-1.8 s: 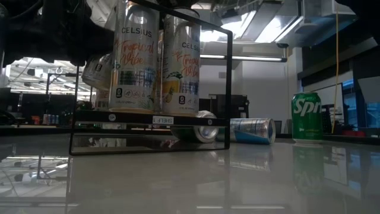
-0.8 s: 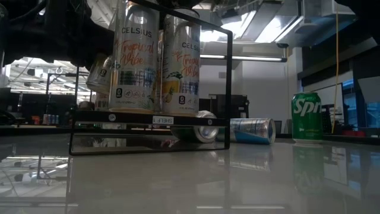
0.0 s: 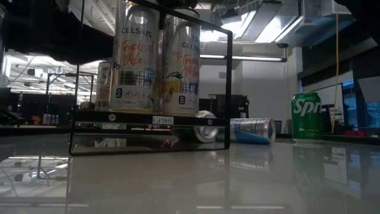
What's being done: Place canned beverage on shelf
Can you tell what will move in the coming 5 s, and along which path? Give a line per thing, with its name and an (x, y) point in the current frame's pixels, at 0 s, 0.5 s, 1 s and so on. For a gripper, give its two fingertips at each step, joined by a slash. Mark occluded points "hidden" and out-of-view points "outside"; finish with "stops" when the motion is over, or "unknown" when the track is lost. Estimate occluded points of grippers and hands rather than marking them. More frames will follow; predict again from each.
robot's left gripper: (118, 51)/(118, 42) (102, 31)/(102, 19) (106, 34)/(108, 23) (112, 45)/(115, 32) (110, 56)/(113, 45) stops
robot's right gripper: (132, 17)/(135, 35) (129, 12)/(132, 30) (124, 18)/(128, 35) stops

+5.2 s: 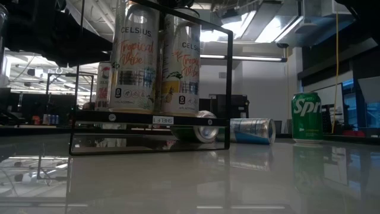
robot's left gripper: (110, 55)/(113, 46) (110, 55)/(113, 46) (110, 55)/(113, 46) (109, 47)/(113, 35) (104, 26)/(107, 4) (103, 22)/outside stops
robot's right gripper: (123, 16)/(127, 36) (117, 12)/(129, 41) outside/(133, 20) outside/(194, 2) outside/(236, 18) (241, 62)/(242, 71) (239, 90)/(245, 96) (242, 118)/(250, 117) (243, 119)/(251, 121) (246, 132)/(254, 130) (253, 143)/(258, 141)

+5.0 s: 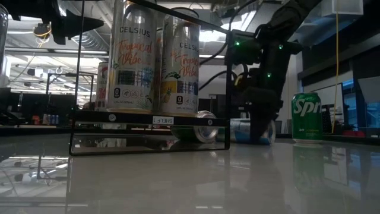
blue and silver Red Bull can: (245, 131) (262, 124) (309, 89) (351, 82) (379, 87) (379, 101) stops
robot's right gripper: (253, 143)/(258, 141) (279, 130)/(281, 132) (334, 78)/(333, 88) outside outside outside outside outside outside outside (352, 64)/(349, 84)

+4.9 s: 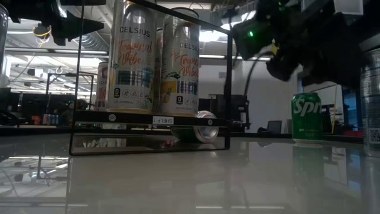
blue and silver Red Bull can: (379, 102) (379, 102) (379, 102) (379, 102) (379, 102) (379, 102) (374, 102) (346, 104) (317, 103) (295, 105) (277, 109)
robot's left gripper: (104, 23)/(105, 1) (104, 27)/(106, 8) stops
robot's right gripper: (363, 65)/(364, 88) (315, 32)/(299, 58) outside/(341, 27) outside/(362, 42) outside/(359, 71) outside/(368, 71) outside/(375, 73) (343, 70)/(338, 77) (314, 75)/(323, 78) (289, 82)/(301, 84) (271, 89)/(286, 91)

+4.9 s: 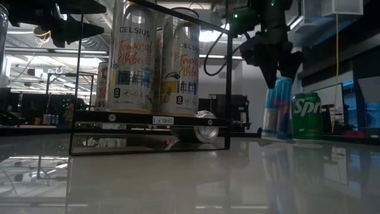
robot's right gripper: (272, 88)/(287, 90) (273, 90)/(288, 92) (271, 91)/(286, 93) (270, 91)/(285, 93) (270, 91)/(285, 93) (266, 90)/(287, 94) (266, 89)/(289, 93) (247, 60)/(264, 71) (262, 50)/(259, 64) (275, 65)/(267, 78) (280, 81)/(270, 92)

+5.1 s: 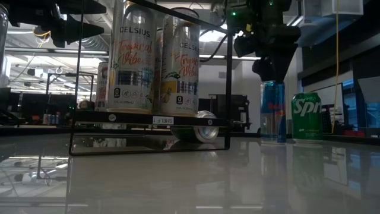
blue and silver Red Bull can: (273, 112) (273, 112) (273, 112) (271, 111) (254, 92) (230, 80) (204, 75) hidden hidden hidden hidden
robot's left gripper: (104, 28)/(106, 9) (104, 28)/(106, 9) (104, 28)/(106, 9) (106, 31)/(111, 14) (118, 28)/(121, 9) (119, 30)/(122, 12) (119, 34)/(123, 17) (118, 36)/(123, 20) (120, 37)/(126, 22) (137, 23)/(144, 9) (156, 24)/(158, 11)
robot's right gripper: (278, 84)/(269, 94) (273, 89)/(265, 98) (272, 91)/(265, 98) (270, 91)/(265, 96) (250, 71)/(248, 78) (228, 52)/(227, 61) (201, 55)/(201, 61) (188, 52)/(188, 59) (174, 41)/(175, 50) (174, 40)/(176, 50) (172, 35)/(176, 48)

